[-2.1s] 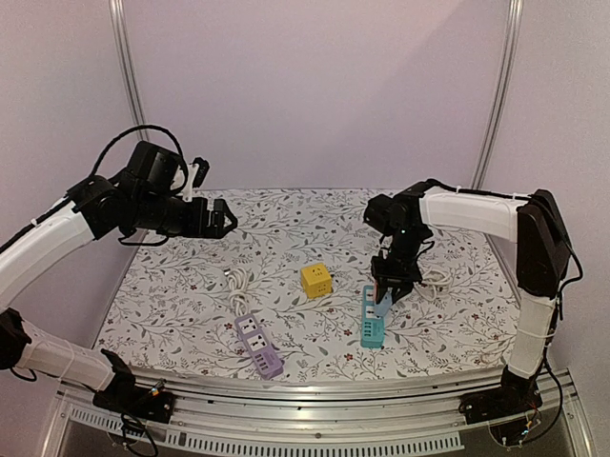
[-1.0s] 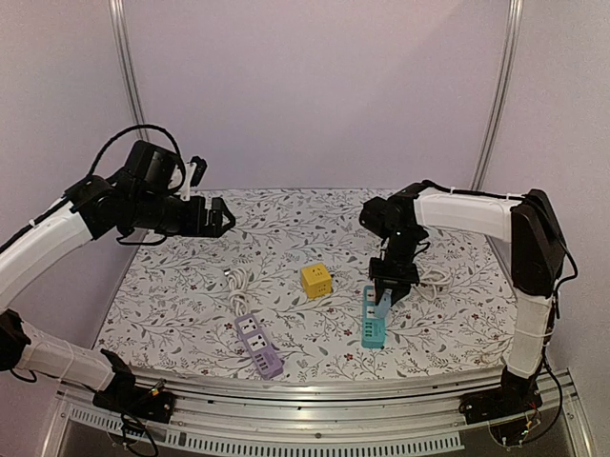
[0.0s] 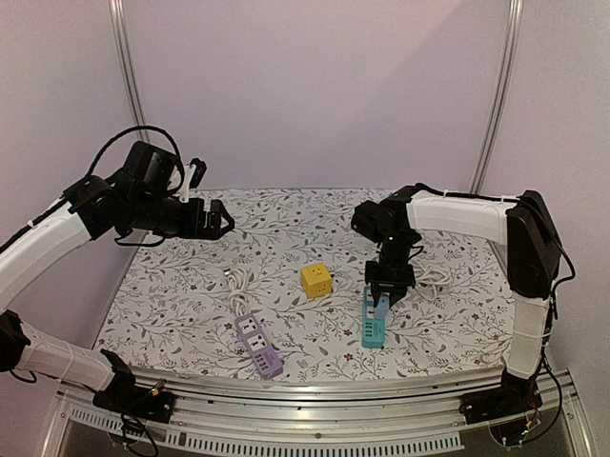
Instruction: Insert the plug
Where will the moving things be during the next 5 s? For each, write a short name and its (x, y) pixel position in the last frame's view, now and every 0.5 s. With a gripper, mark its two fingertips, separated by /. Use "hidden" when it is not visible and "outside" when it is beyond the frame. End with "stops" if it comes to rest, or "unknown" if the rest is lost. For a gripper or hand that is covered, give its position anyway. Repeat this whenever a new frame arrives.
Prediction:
light blue plug: (382, 305) (382, 305) (382, 303) (385, 285) (395, 256) (400, 245) stops
teal power strip: (373, 316) (373, 316) (373, 315) (378, 299) (388, 271) (392, 259) stops
robot's left gripper: (197, 225)/(233, 225) (202, 228)/(238, 228) (211, 229)/(246, 228) (216, 219)/(251, 216) (219, 225)/(255, 223) (236, 230)/(272, 239) (250, 221)/(284, 239) (276, 228)/(304, 256) (299, 250)/(320, 279) (305, 262)/(324, 289) (310, 269)/(319, 284)
robot's right gripper: (375, 306)/(387, 307) (375, 308)/(387, 309) (375, 307)/(386, 308) (381, 284)/(392, 284) (392, 256)/(402, 258) (397, 246)/(406, 247) (391, 233)/(413, 236) (399, 200)/(431, 208) (411, 224)/(444, 237) stops

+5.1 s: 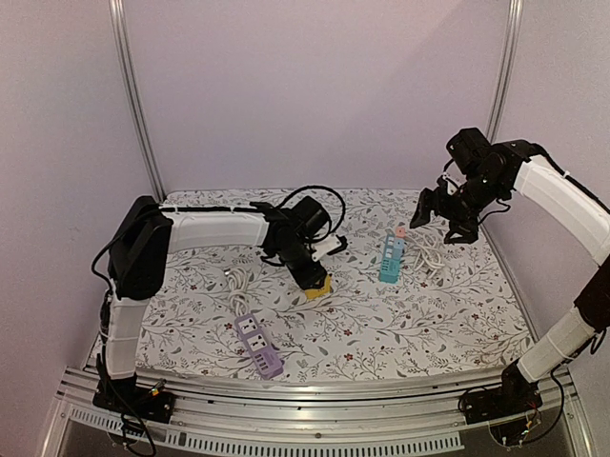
yellow cube adapter: (315, 281) (316, 259) (316, 253) (311, 250) (310, 249) (303, 239) (298, 199) (294, 173) (291, 172) (285, 175) (261, 203)
robot's left gripper: (309, 270)/(319, 285) (308, 244)/(319, 261) (307, 239)/(319, 258) (301, 237)/(314, 257) (300, 236)/(314, 256) (285, 220)/(308, 255) (240, 170)/(262, 192) (262, 159)/(283, 183) (278, 160)/(294, 183) (279, 164)/(293, 183) (242, 183)/(258, 199)
robot's right gripper: (411, 226)/(444, 240) (388, 218)/(415, 239) (333, 224)/(354, 253) (308, 230)/(328, 259) (305, 242)/(319, 262) (301, 234)/(314, 255) (300, 186)/(304, 212) (300, 162)/(299, 192) (297, 161)/(296, 192) (296, 156)/(295, 198) (352, 163)/(357, 204)

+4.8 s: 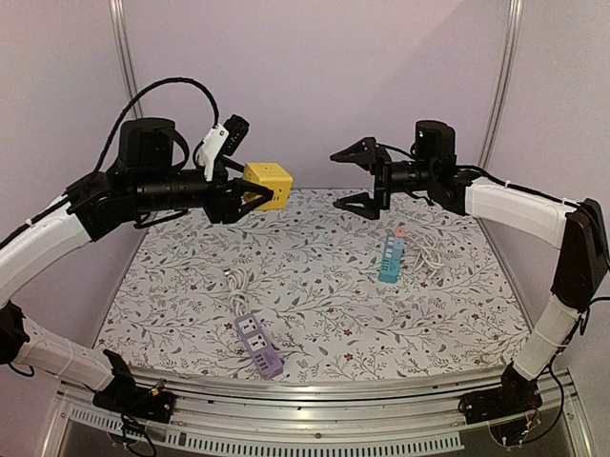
yellow cube adapter: (268, 186) (246, 238) (251, 293) (245, 316) (252, 332) (256, 334) (255, 332) (254, 330) (255, 336) stops
robot's left gripper: (256, 176)/(271, 194) (233, 226)/(250, 241) (242, 282)/(256, 297) (243, 302)/(248, 322) (248, 319)/(256, 337) (251, 319)/(261, 336) (249, 316)/(259, 334) (247, 314)/(258, 333) (249, 324)/(259, 343) stops
robot's right gripper: (331, 160)/(334, 204) (356, 191)/(369, 228) (358, 204)/(374, 240) (362, 213)/(380, 247) (373, 223)/(390, 258) (374, 227)/(392, 260) stops

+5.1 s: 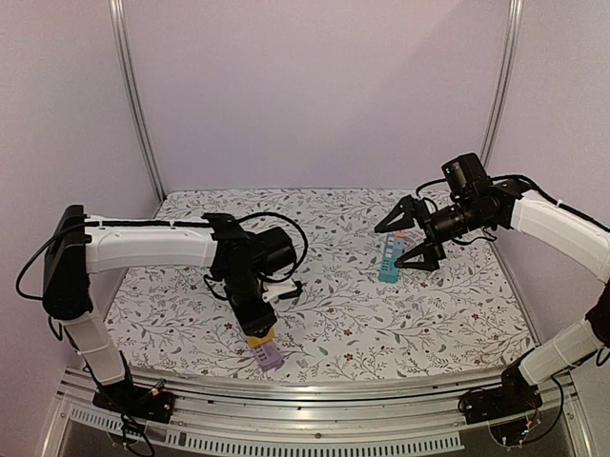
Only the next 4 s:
yellow cube adapter: (258, 330) (262, 317) (262, 315) (261, 315) (261, 315) (260, 313) stops
purple power strip: (260, 339) (262, 326) stops
robot's left gripper: (251, 314)/(262, 335) (254, 300)/(266, 320) (253, 301)/(266, 320) (255, 303)/(267, 321) (254, 302)/(267, 320) (247, 286)/(268, 317) (244, 249)/(270, 280) (190, 179)/(228, 201) (137, 191)/(179, 195)
robot's right gripper: (376, 231)/(395, 264) (375, 231)/(394, 264) (373, 230)/(392, 263) (370, 225)/(390, 258) (369, 224)/(390, 257) (369, 218)/(390, 251) (368, 201)/(389, 234) (376, 143)/(397, 173) (432, 147)/(450, 177)

